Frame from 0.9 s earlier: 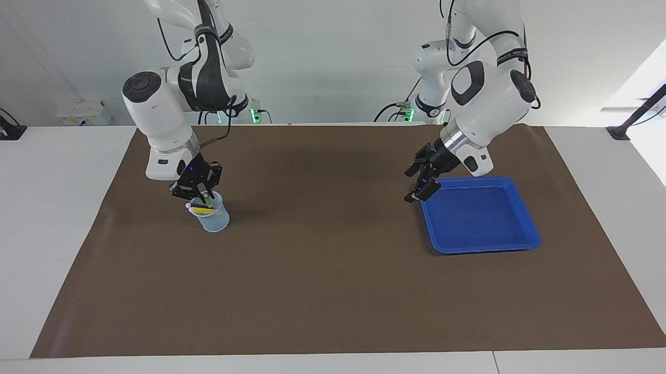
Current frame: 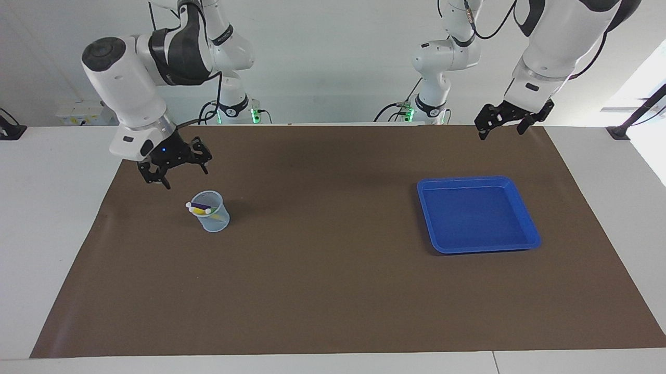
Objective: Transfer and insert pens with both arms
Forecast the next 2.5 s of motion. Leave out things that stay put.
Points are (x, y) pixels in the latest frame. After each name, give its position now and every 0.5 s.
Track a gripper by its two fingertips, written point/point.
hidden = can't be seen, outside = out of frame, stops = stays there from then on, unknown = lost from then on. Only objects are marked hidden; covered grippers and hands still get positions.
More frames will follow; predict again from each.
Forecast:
robot's right gripper: (170, 185)/(204, 172) (125, 133)/(166, 131) (115, 139)/(154, 139) (131, 141)/(169, 139) (140, 141)/(178, 139) (138, 142)/(176, 139)

